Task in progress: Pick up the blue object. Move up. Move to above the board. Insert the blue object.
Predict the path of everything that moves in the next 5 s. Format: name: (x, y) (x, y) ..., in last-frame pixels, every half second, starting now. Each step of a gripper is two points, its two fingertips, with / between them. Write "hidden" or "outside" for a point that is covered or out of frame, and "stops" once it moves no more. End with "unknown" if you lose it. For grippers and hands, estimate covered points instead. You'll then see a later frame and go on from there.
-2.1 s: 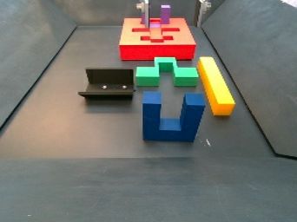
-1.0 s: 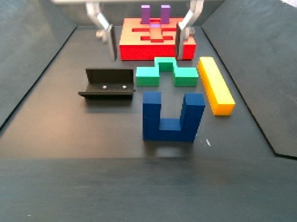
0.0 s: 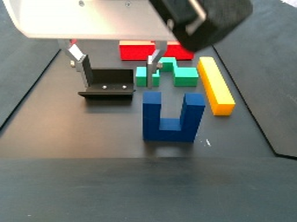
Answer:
blue U-shaped block: (172, 118) (172, 118) (172, 118) (172, 118) (170, 118) (164, 119) (166, 120) (168, 116) (172, 90) (176, 55) (179, 17)
gripper: (89, 82)/(145, 84) (95, 85)/(146, 89) (114, 85)/(162, 90) (114, 98)/(161, 102) (118, 102)/(164, 104) (130, 104)/(151, 105) (132, 105)/(153, 106) (133, 106)/(155, 108) (132, 89)/(156, 91) (128, 6)/(161, 8) outside

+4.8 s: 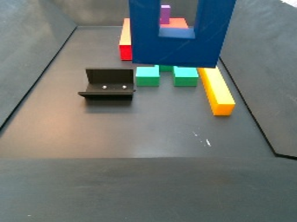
blue U-shaped block: (180, 27) (177, 2) hidden hidden hidden hidden hidden hidden (155, 6) (151, 17) (154, 18)
gripper: outside outside outside outside outside outside outside outside outside (131, 3)/(144, 3) (130, 5)/(143, 5)

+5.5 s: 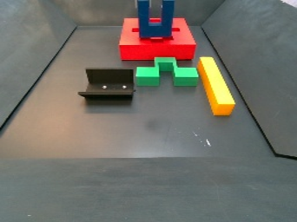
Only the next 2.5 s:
blue U-shaped block: (156, 19) (157, 20) (160, 21) (161, 22) (156, 25) (156, 32)
gripper: (136, 6)/(149, 6) (136, 8)/(148, 8) (137, 9)/(150, 9) (141, 11)/(154, 10) (136, 15)/(149, 15) (137, 26)/(149, 25)

